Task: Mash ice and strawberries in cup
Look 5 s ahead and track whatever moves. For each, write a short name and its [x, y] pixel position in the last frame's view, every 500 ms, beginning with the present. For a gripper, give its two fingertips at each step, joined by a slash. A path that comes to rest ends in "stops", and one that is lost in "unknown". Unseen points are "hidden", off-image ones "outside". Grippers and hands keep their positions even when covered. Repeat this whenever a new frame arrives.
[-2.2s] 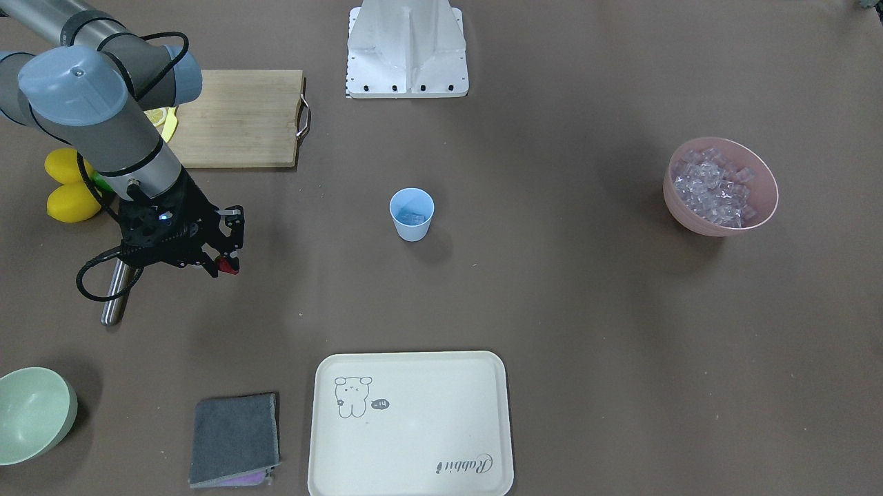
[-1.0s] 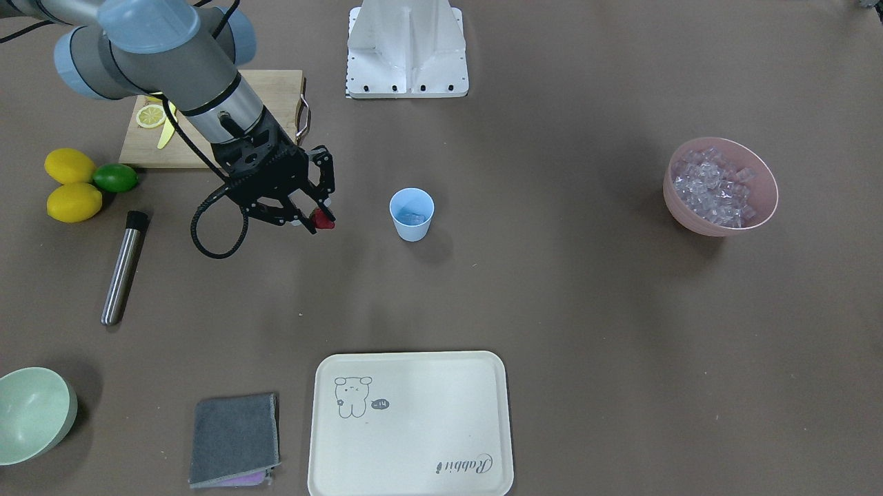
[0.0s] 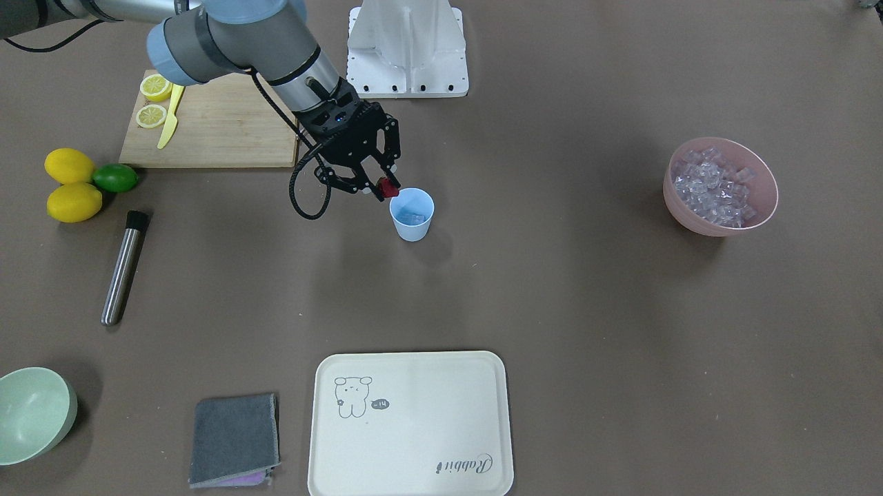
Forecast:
red strawberry: [388, 187] [408, 189] [415, 198] [418, 206] [419, 213] stops
robot's right gripper: [411, 185]/[397, 196] [425, 193]/[413, 203] [428, 202]/[415, 213] [438, 187]/[409, 214] [415, 198]/[374, 232] [310, 241]/[259, 274] [163, 266]/[105, 286] [112, 275]/[53, 280] [130, 280]/[72, 282] stops

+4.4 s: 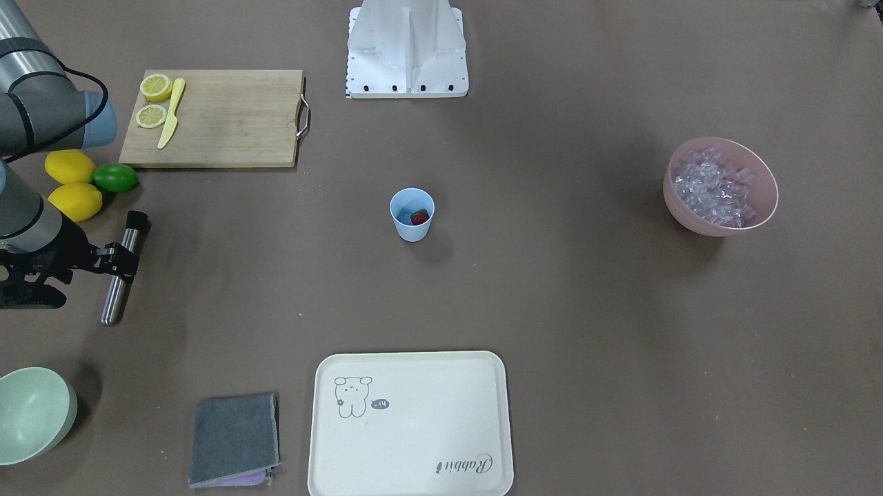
steel muddler with black tip: [124, 267] [124, 267] [124, 267] [124, 267] [124, 267] [122, 268] [117, 272] [135, 268] [193, 250] [251, 233] [302, 214]
robot's right gripper: [132, 279]/[75, 279] [128, 284]/[72, 281] [135, 281]/[82, 279] [142, 281]/[98, 280] [144, 281]/[107, 280] [135, 281]/[117, 281] [125, 286]/[109, 286] [129, 284]/[112, 285] [166, 262]/[147, 266] [252, 237]/[234, 245] [319, 213]/[301, 224]

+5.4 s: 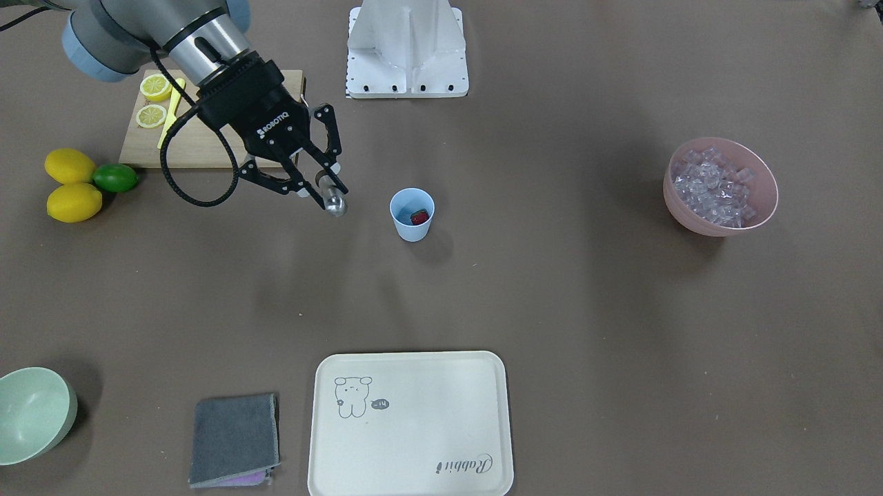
steel muddler with black tip: [331, 197] [373, 170] [412, 145] [408, 154] [404, 162] [400, 171] [405, 175] [410, 180] [414, 184] stops
robot's right gripper: [361, 184]/[345, 197] [415, 136]/[402, 151] [423, 143]/[412, 158] [408, 159]/[396, 172] [399, 167]/[384, 179] [411, 171]/[395, 181] [418, 178]/[402, 187] [421, 186]/[406, 195] stops

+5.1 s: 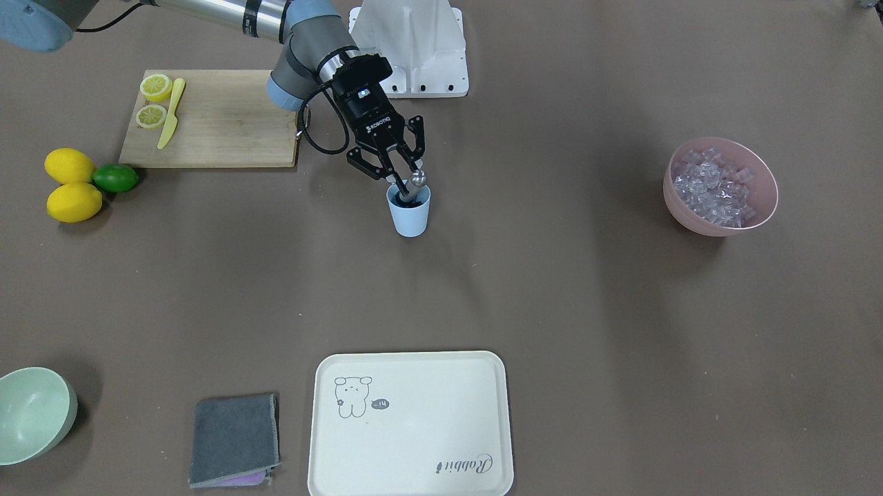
steel muddler with black tip: [413, 187] [416, 190] [416, 193] [416, 196] [415, 199] [414, 203] [413, 204] [413, 200] [392, 209] [319, 254] [245, 299]
robot's right gripper: [424, 189]/[410, 197] [429, 190]/[413, 198] [429, 194]/[413, 203] [431, 194]/[415, 202] [428, 201]/[413, 209] [426, 206]/[411, 214] [427, 208]/[412, 215] [425, 211]/[410, 219] [425, 198]/[408, 208] [362, 249]/[345, 259] [269, 300]/[251, 309]

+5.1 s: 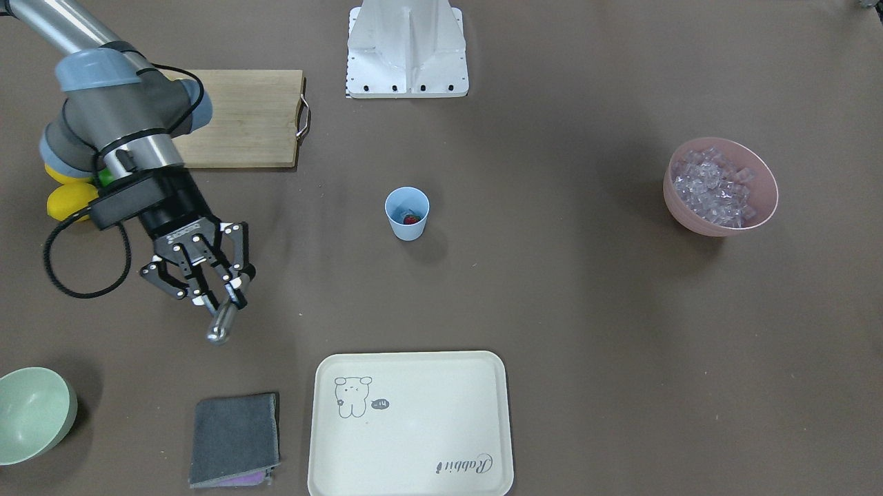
steel muddler with black tip: [229, 309] [155, 309] [106, 299] [104, 266] [112, 262] [121, 260] [127, 259] stops
robot's right gripper: [245, 310]/[227, 320] [141, 341]/[123, 346] [112, 310]/[96, 313] [113, 279]/[99, 282] [126, 274]/[113, 277] [137, 272]/[123, 275] [144, 265]/[106, 273] [71, 276]/[28, 283] outside outside outside

